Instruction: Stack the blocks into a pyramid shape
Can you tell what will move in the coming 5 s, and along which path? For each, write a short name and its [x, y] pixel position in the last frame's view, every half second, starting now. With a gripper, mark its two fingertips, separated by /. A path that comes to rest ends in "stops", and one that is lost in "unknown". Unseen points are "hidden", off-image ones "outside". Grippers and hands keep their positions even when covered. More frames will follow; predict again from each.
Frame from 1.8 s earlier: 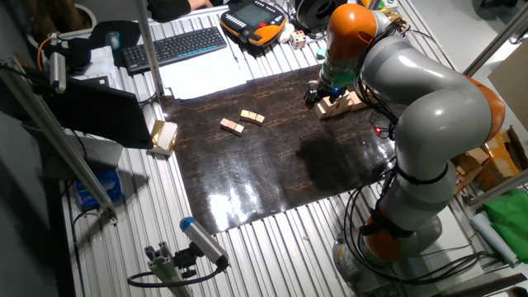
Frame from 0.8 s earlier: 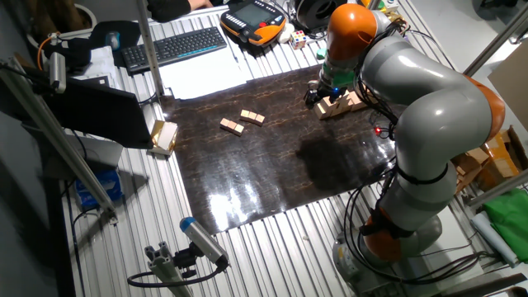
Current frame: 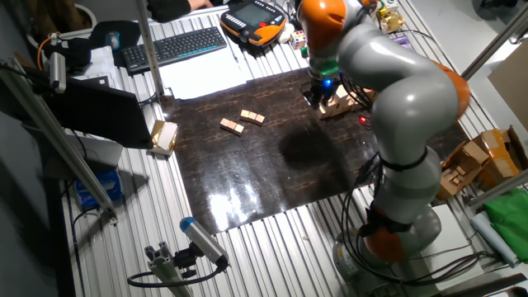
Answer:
gripper: [315, 108]/[323, 105] [319, 107]/[319, 107] [319, 107]/[319, 107] [319, 107]/[319, 107] [319, 107]/[319, 107] [318, 107]/[318, 107] [301, 101]/[301, 101] [285, 100]/[285, 100] [271, 107]/[271, 107] [263, 110]/[263, 110] [257, 113]/[265, 112]

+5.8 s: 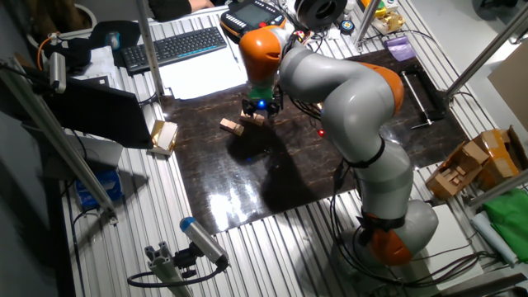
small wooden cube: [259, 120] [259, 120] [259, 120] [259, 120] [259, 120] [259, 120] [261, 120] [267, 120] [279, 120] [290, 118] [295, 119]
gripper: [252, 116]/[267, 116] [251, 116]/[268, 116] [251, 117]/[267, 117] [250, 120]/[266, 121] [249, 120]/[266, 121] [251, 119]/[267, 120] [254, 120]/[265, 121] [260, 121]/[268, 120] [274, 122]/[282, 121] [286, 121]/[293, 118] [293, 120]/[299, 116]

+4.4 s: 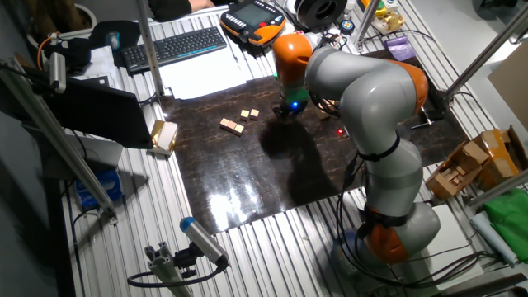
small wooden cube: [290, 118] [294, 119] [300, 121] stops
gripper: [284, 120]/[291, 118] [291, 119]/[297, 116] [296, 123]/[302, 119] [296, 123]/[302, 120] [296, 124]/[302, 120] [295, 124]/[304, 120] [291, 121]/[301, 118] [280, 116]/[291, 113] [266, 115]/[278, 115] [253, 120]/[265, 120] [242, 123]/[254, 123]

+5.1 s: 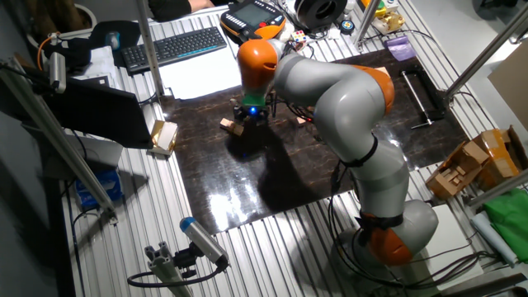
small wooden cube: [254, 115] [254, 115] [255, 114] [260, 113] [266, 113] [273, 112] [282, 116] [288, 118] [290, 120] stops
gripper: [242, 122]/[255, 123] [244, 119]/[257, 119] [246, 116]/[259, 117] [248, 116]/[259, 116] [253, 116]/[260, 115] [265, 116]/[272, 117] [276, 118]/[283, 119] [282, 120]/[289, 123] [284, 121]/[291, 124] stops

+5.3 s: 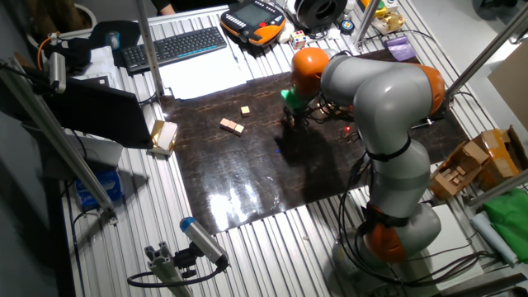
gripper: [287, 120]/[292, 127] [288, 120]/[292, 127] [287, 119]/[293, 127] [281, 113]/[289, 124] [268, 105]/[279, 118] [254, 106]/[267, 117] [249, 108]/[264, 117] [249, 110]/[263, 116] [241, 108]/[259, 113] [237, 106]/[255, 109] [237, 108]/[253, 108]

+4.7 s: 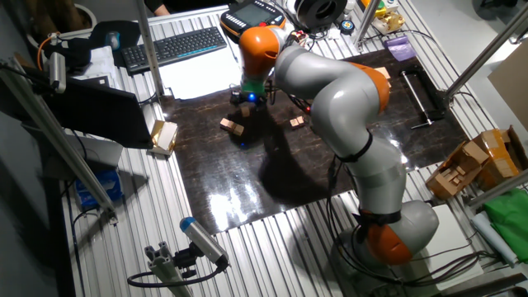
small wooden cube: [245, 111] [245, 111] [245, 111] [250, 112] [255, 112] [266, 111] [274, 112] [279, 116] [281, 119] stops
gripper: [236, 107]/[254, 108] [237, 110]/[252, 109] [239, 113]/[249, 110] [244, 113]/[250, 111] [252, 114]/[258, 113] [262, 114]/[269, 113] [270, 116]/[277, 117] [273, 118]/[280, 120] [277, 120]/[283, 123] stops

